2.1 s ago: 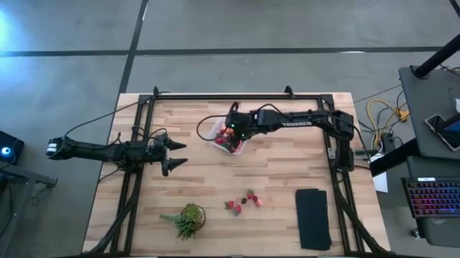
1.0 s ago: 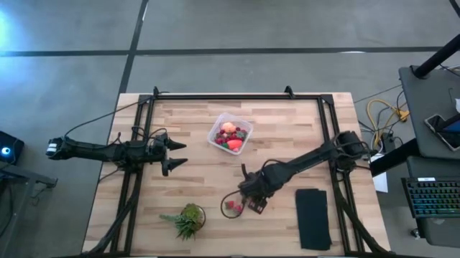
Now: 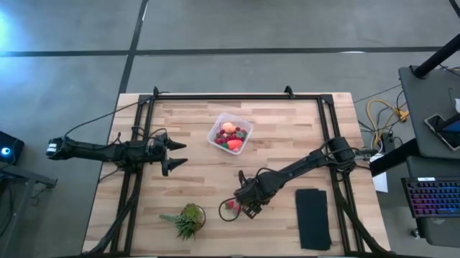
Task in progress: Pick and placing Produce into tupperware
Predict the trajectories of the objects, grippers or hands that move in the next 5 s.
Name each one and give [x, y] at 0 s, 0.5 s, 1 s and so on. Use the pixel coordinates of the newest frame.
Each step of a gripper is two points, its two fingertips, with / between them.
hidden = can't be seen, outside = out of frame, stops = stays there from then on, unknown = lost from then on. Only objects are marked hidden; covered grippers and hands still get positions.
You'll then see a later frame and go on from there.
robot's right gripper: [257, 208]/[264, 200] [258, 204]/[261, 200] [229, 180]/[231, 177] [231, 139]/[234, 136] [237, 176]/[238, 174] [232, 155]/[234, 152] [233, 135]/[235, 134] [265, 163]/[266, 160] [261, 176]/[262, 173] [259, 178]/[263, 172] [265, 176]/[269, 168]

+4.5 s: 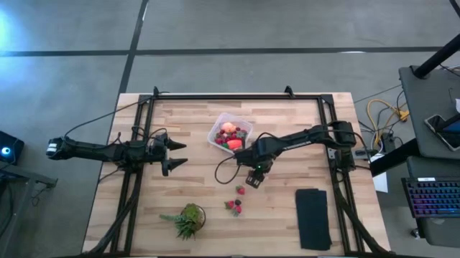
robot's right gripper: [259, 178]/[263, 172] [265, 176]/[269, 168] [260, 178]/[265, 171] [262, 174]/[266, 169] [262, 174]/[264, 172] [236, 143]/[238, 140] [231, 133]/[237, 127] [251, 171]/[254, 164] stops

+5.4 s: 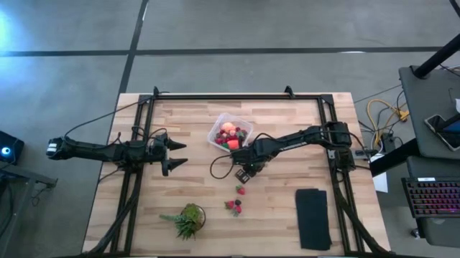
robot's right gripper: [251, 172]/[252, 171] [228, 141]/[229, 140] [223, 134]/[229, 128] [242, 179]/[245, 171] [239, 190]/[244, 183] [239, 190]/[244, 184] [240, 190]/[244, 185] [241, 194]/[246, 187] [243, 193]/[247, 189] [223, 165]/[226, 161] [231, 142]/[236, 137]

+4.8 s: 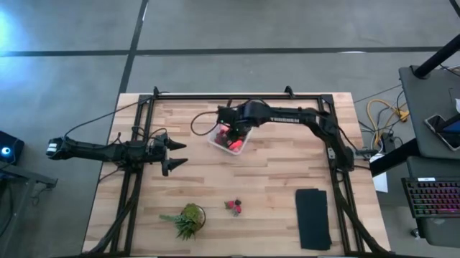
blackberry: [238, 202] [238, 202] hidden hidden hidden hidden hidden hidden hidden [224, 139] [224, 139]
robot's right gripper: [233, 138]/[237, 135] [230, 159]/[236, 151] [237, 199]/[243, 192] [236, 203]/[242, 195] [235, 205]/[240, 199] [233, 202]/[236, 198] [224, 141]/[228, 138] [227, 147]/[234, 140] [231, 197]/[231, 186] [233, 209]/[231, 198] [227, 211]/[226, 200]

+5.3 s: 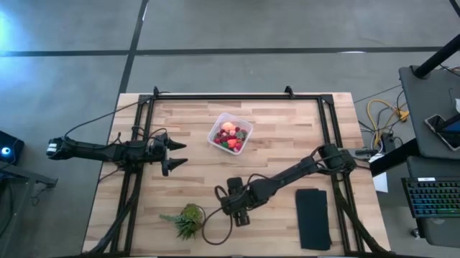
robot's right gripper: [231, 209]/[229, 198] [232, 208]/[230, 197] [233, 205]/[232, 198] [227, 201]/[227, 197] [225, 196]/[226, 186] [221, 198]/[223, 185] [220, 200]/[221, 187] [219, 195]/[220, 185] [220, 194]/[221, 187] [213, 183]/[215, 176] [228, 130]/[233, 125]

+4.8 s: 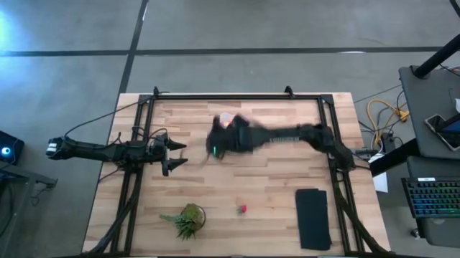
red strawberry: [242, 209] hidden hidden hidden hidden hidden hidden hidden hidden hidden [225, 132]
robot's right gripper: [220, 137]/[225, 131] [232, 130]/[238, 124] [241, 180]/[243, 168] [252, 213]/[250, 201] [246, 213]/[245, 201] [242, 214]/[241, 202] [242, 214]/[241, 203] [243, 212]/[242, 204] [237, 205]/[238, 198] [224, 142]/[229, 137] [228, 139]/[234, 133]

